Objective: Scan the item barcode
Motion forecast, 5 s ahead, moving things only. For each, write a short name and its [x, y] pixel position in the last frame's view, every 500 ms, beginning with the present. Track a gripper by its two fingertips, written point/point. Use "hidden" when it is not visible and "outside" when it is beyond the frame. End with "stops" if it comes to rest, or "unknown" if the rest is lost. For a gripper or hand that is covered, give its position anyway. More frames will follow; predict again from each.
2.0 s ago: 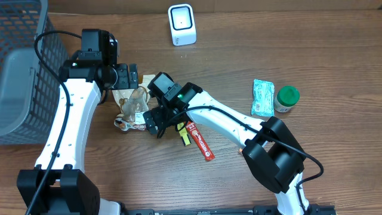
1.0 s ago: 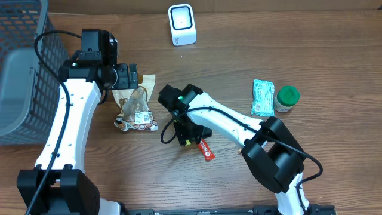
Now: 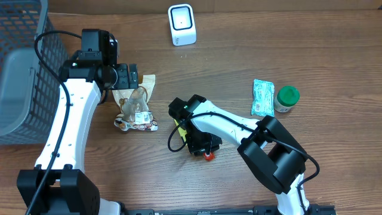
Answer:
red stick sachet: [199, 141] [199, 140] [198, 140] [197, 138] [193, 121] [188, 118] [188, 134] [189, 136] stops
robot's right gripper: [203, 155]/[212, 152] [202, 154]/[208, 152] [204, 152]/[205, 152] [203, 152]/[204, 152] [199, 133]/[199, 133] [192, 131]/[193, 131] [197, 150]/[197, 150] [201, 147]/[202, 146] [201, 149]/[203, 146] [197, 150]/[203, 142] [196, 146]/[201, 141]

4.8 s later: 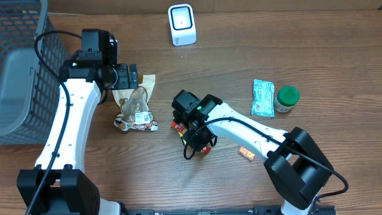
red stick sachet: [190, 137] [190, 137] [192, 137] [192, 135] [193, 134] [190, 129] [185, 122] [180, 118] [177, 115] stops
robot's left gripper: [103, 81]/[133, 78] [103, 81]/[133, 78] [103, 81]/[133, 78] [103, 81]/[133, 78] [103, 81]/[133, 78] [103, 81]/[134, 78] [103, 76]/[134, 73] [152, 91]/[168, 86] [166, 96]/[178, 93] [171, 99]/[180, 97] [177, 100]/[177, 100]
robot's right gripper: [195, 147]/[201, 140] [194, 148]/[199, 144] [195, 148]/[199, 144] [200, 151]/[202, 150] [200, 149]/[200, 149] [197, 142]/[197, 142] [187, 137]/[187, 137] [185, 130]/[185, 130] [182, 125]/[182, 125] [180, 123]/[180, 123] [179, 123]/[180, 122]

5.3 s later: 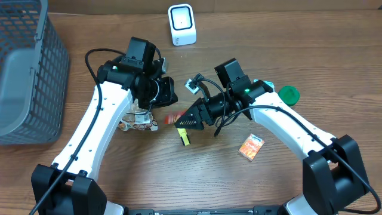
red stick sachet: [180, 116] [181, 112] [182, 112] [182, 112] [182, 112] [183, 112] [185, 115] [190, 120] stops
robot's left gripper: [174, 101]/[174, 101] [161, 110]/[161, 110] [159, 109]/[160, 108] [149, 112]/[167, 103] [145, 113]/[171, 101] [144, 113]/[173, 101] [145, 112]/[173, 100] [145, 112]/[173, 100] [145, 112]/[173, 100] [144, 112]/[172, 101] [139, 110]/[167, 97]
robot's right gripper: [177, 126]/[182, 119] [181, 122]/[189, 114] [189, 112]/[200, 104] [194, 99]/[199, 98] [200, 123]/[207, 123] [195, 108]/[202, 107] [197, 104]/[201, 103] [203, 132]/[208, 133] [203, 132]/[210, 132] [196, 135]/[203, 132] [197, 133]/[205, 130]

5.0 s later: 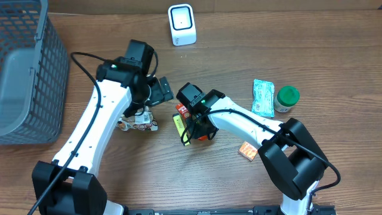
red stick sachet: [191, 122] [193, 121] [193, 119] [188, 116] [171, 115] [165, 114] [162, 111] [162, 113] [162, 118] [159, 125] [159, 129]
robot's left gripper: [139, 110]/[167, 97] [133, 109]/[160, 95] [133, 109]/[160, 95] [140, 110]/[167, 96] [159, 106]/[173, 100] [165, 103]/[170, 101] [169, 97]/[169, 97] [168, 101]/[168, 101] [167, 107]/[167, 107] [158, 123]/[158, 123] [156, 126]/[156, 126]
robot's right gripper: [197, 133]/[205, 130] [200, 135]/[204, 133] [200, 135]/[205, 133] [196, 128]/[196, 128] [173, 125]/[173, 125] [165, 122]/[165, 122] [162, 121]/[166, 120] [168, 114]/[176, 111] [169, 120]/[175, 115] [172, 103]/[182, 96] [162, 129]/[174, 112]

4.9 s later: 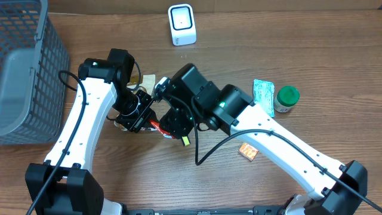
red stick sachet: [159, 128] [155, 136] [151, 134] [149, 134] [148, 134] [148, 132] [160, 112] [193, 66] [207, 59] [240, 84] [273, 119]
robot's left gripper: [156, 126]/[156, 126] [154, 126]/[154, 126] [128, 115]/[128, 115] [107, 118]/[110, 114] [105, 116]/[112, 108] [100, 120]/[116, 103] [97, 126]/[119, 103] [97, 126]/[119, 103] [96, 123]/[117, 100] [92, 119]/[114, 96] [92, 118]/[114, 96]
robot's right gripper: [163, 127]/[175, 111] [165, 132]/[177, 115] [161, 134]/[172, 119] [155, 148]/[165, 135] [161, 147]/[166, 141] [164, 145]/[164, 144] [161, 130]/[161, 130] [195, 84]/[195, 84] [209, 79]/[209, 79] [234, 106]/[234, 106] [254, 135]/[254, 135]

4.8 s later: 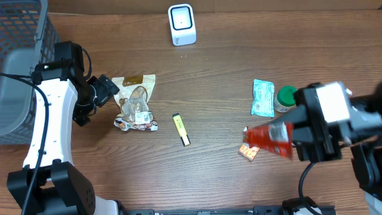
red stick sachet: [269, 139] [280, 89] [286, 42] [247, 18] hidden [187, 5] [187, 9] [187, 17] [187, 22] [190, 32] [210, 61]
robot's right gripper: [249, 133]/[249, 133] [252, 101]/[252, 100] [256, 42]/[256, 42] [237, 34]/[237, 34] [214, 14]/[214, 14] outside [190, 24]/[191, 24] [193, 38]/[193, 38] [193, 41]/[194, 41] [195, 49]/[195, 49] [216, 78]/[217, 78]

